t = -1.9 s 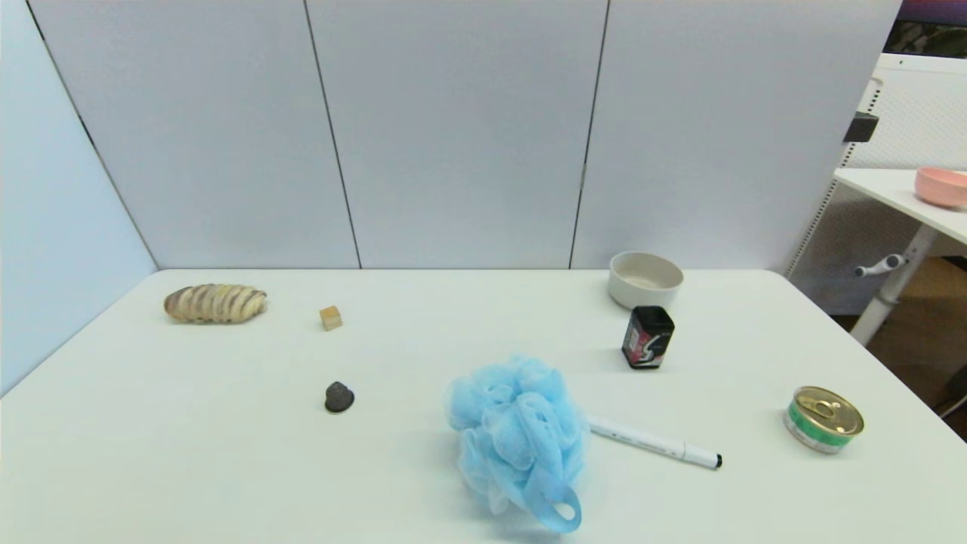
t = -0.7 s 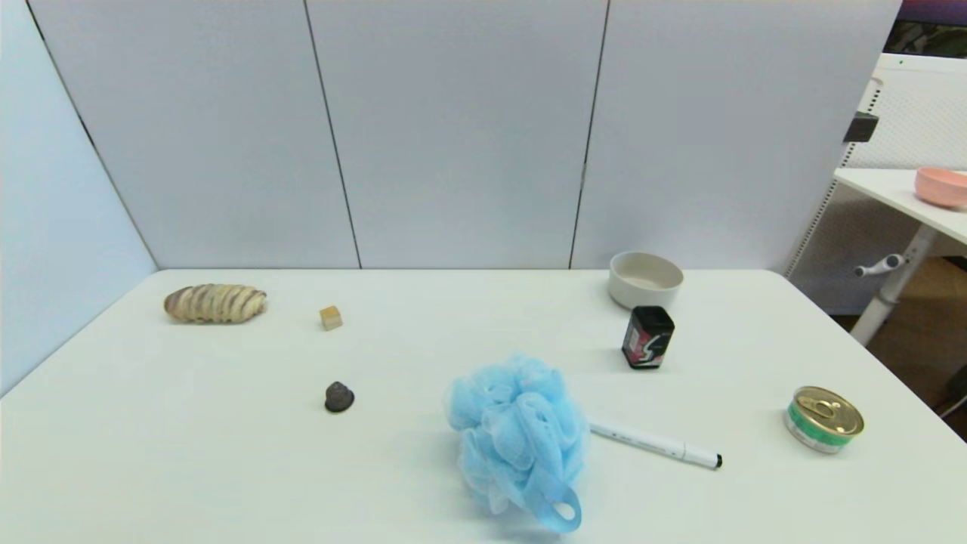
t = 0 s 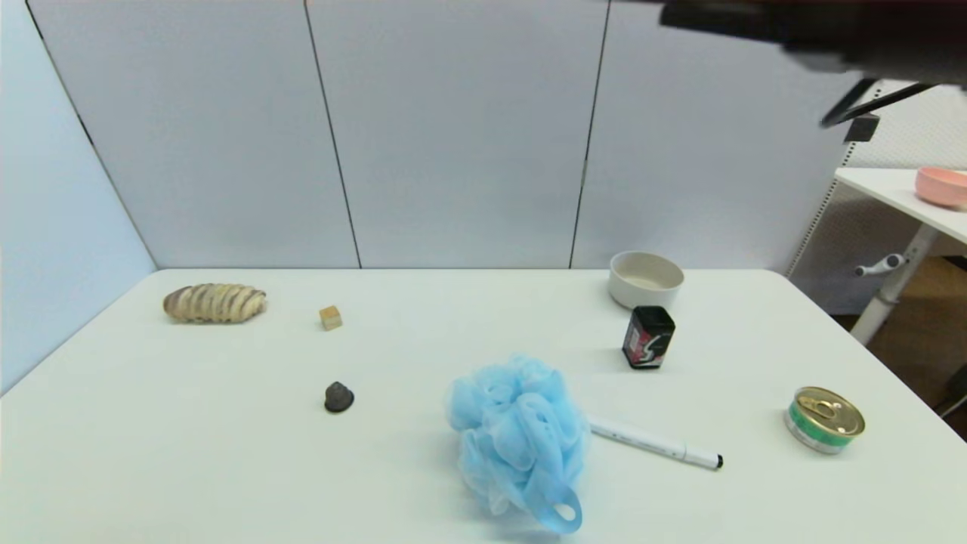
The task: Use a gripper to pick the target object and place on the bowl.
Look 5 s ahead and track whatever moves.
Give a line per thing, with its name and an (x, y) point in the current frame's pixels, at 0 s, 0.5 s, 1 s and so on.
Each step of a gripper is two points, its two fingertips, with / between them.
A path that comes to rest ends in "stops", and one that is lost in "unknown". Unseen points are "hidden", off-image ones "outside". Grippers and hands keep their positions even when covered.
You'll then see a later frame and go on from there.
light blue mesh bath sponge: (520, 440) (520, 440) (520, 440) (520, 441) (518, 443) (518, 444) (523, 445) (536, 415) (563, 356) (627, 220) (664, 151)
black robot gripper: (660, 20)/(662, 9) (446, 327)/(454, 322) (474, 411)/(489, 400) (474, 439)/(492, 422) (473, 457)/(493, 436) (472, 460)/(493, 441) (483, 463)/(498, 448) (504, 429)/(517, 416) (535, 368)/(545, 357) (592, 230)/(601, 222) (627, 160)/(636, 154)

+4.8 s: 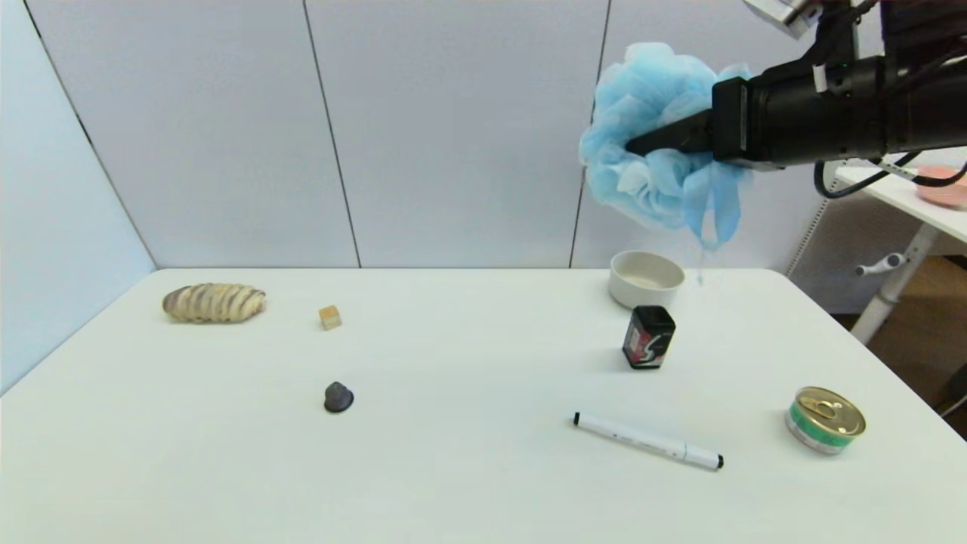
light blue mesh bath sponge: (666, 138) (661, 172) (655, 207) (650, 227) (646, 237) (644, 243) (648, 247) stops
black robot gripper: (626, 147)/(635, 141) (629, 179)/(637, 174) (632, 212)/(640, 207) (630, 228)/(638, 223) (624, 232)/(633, 227) (623, 228)/(630, 223) (638, 197)/(644, 193) (715, 121)/(719, 115) (774, 66)/(777, 59) outside outside

